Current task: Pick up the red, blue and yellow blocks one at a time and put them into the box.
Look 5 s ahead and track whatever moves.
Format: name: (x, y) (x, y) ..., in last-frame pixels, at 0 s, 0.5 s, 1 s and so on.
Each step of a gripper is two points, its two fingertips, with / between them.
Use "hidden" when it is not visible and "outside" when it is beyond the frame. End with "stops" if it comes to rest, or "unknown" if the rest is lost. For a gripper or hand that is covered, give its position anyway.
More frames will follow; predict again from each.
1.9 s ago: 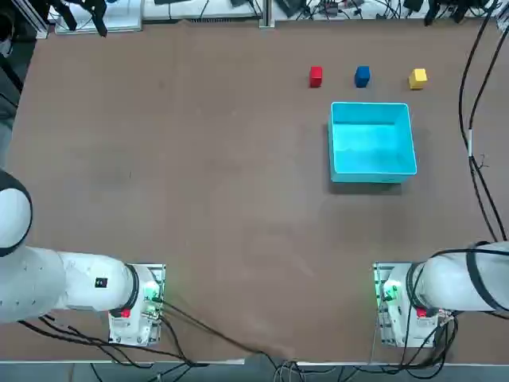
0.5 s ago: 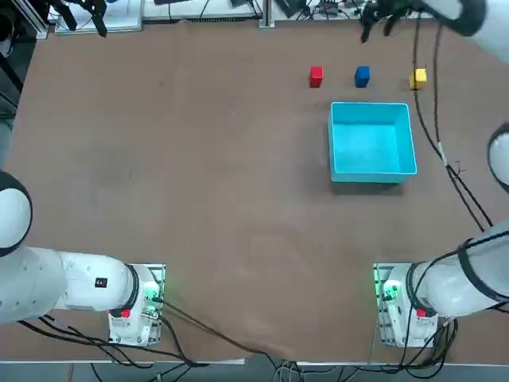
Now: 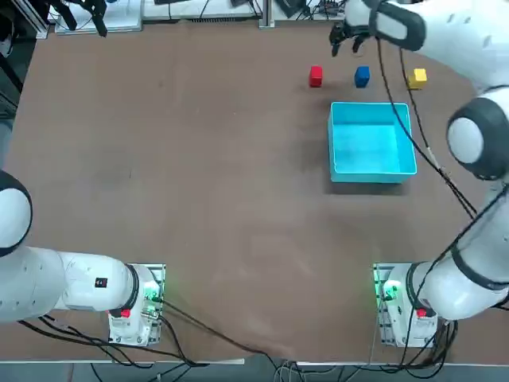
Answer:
red block: (316, 76) (316, 76) (316, 76) (316, 76) (316, 76) (316, 76) (316, 76) (316, 76) (316, 76) (316, 76) (323, 65)
right gripper: (334, 56)/(355, 53) (323, 55)/(343, 54) (316, 59)/(336, 58) (310, 63)/(329, 62) (306, 67)/(326, 66) (306, 71)/(325, 70) (306, 73)/(325, 72) (306, 77)/(325, 76) (306, 78)/(325, 76) (309, 78)/(323, 76) (315, 68)/(330, 65)

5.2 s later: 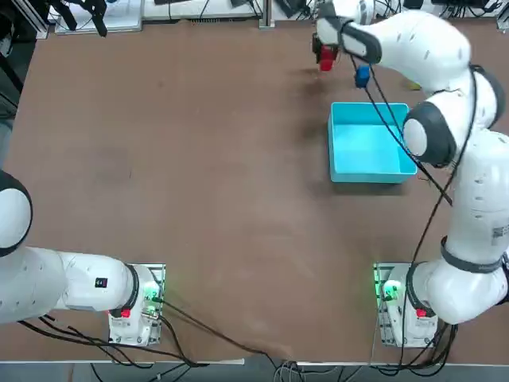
red block: (326, 60) (337, 84) (348, 107) (360, 131) (356, 142) (354, 146) stops
right gripper: (318, 63)/(334, 59) (329, 86)/(345, 83) (340, 109)/(356, 106) (352, 132)/(367, 130) (349, 143)/(365, 140) (348, 138)/(367, 135) (353, 112)/(374, 110) (363, 75)/(385, 72) (358, 71)/(378, 70) (353, 68)/(371, 67) (354, 72)/(372, 70)

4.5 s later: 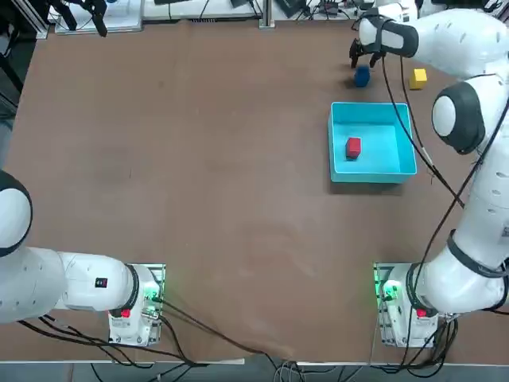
blue block: (362, 76) (362, 76) (362, 76) (364, 74) (368, 69) (373, 65) (368, 97) (361, 132) (358, 138) stops
right gripper: (353, 68)/(371, 67) (354, 72)/(372, 70) (354, 74)/(372, 72) (356, 73)/(373, 71) (360, 70)/(377, 67) (365, 67)/(382, 63) (359, 99)/(377, 95) (353, 135)/(370, 131) (350, 140)/(367, 137) (349, 140)/(368, 137) (350, 129)/(372, 127)

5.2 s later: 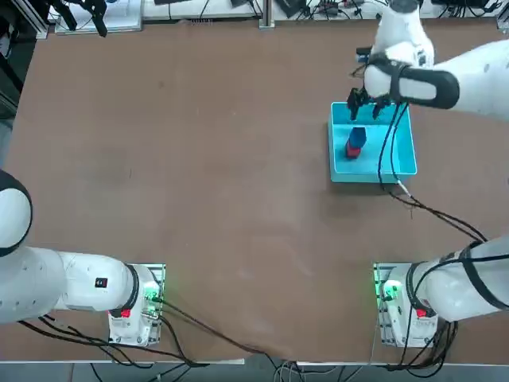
yellow block: hidden (418, 79) (418, 79) (418, 79) (418, 79) (418, 79) (418, 79) (418, 74) (417, 65) (407, 76) (395, 99)
right gripper: (353, 120)/(375, 119) (368, 94)/(391, 91) (391, 74)/(413, 72) (402, 69)/(422, 66) (409, 74)/(427, 70) (412, 76)/(430, 73) (411, 79)/(428, 75) (411, 74)/(427, 69) (408, 63)/(426, 58) (397, 74)/(416, 70) (386, 97)/(404, 93)

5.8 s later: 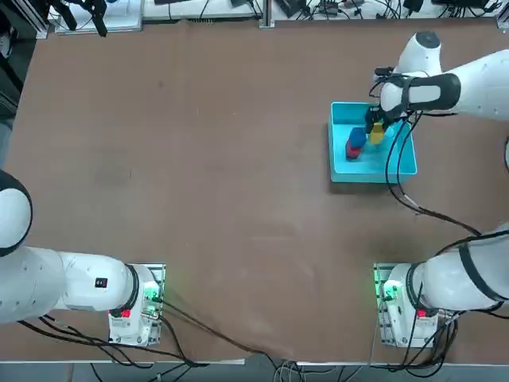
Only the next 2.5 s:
right gripper: (368, 133)/(385, 129) (373, 118)/(392, 114) (378, 102)/(399, 100) (387, 80)/(411, 77) (402, 50)/(428, 47) (416, 20)/(445, 17)

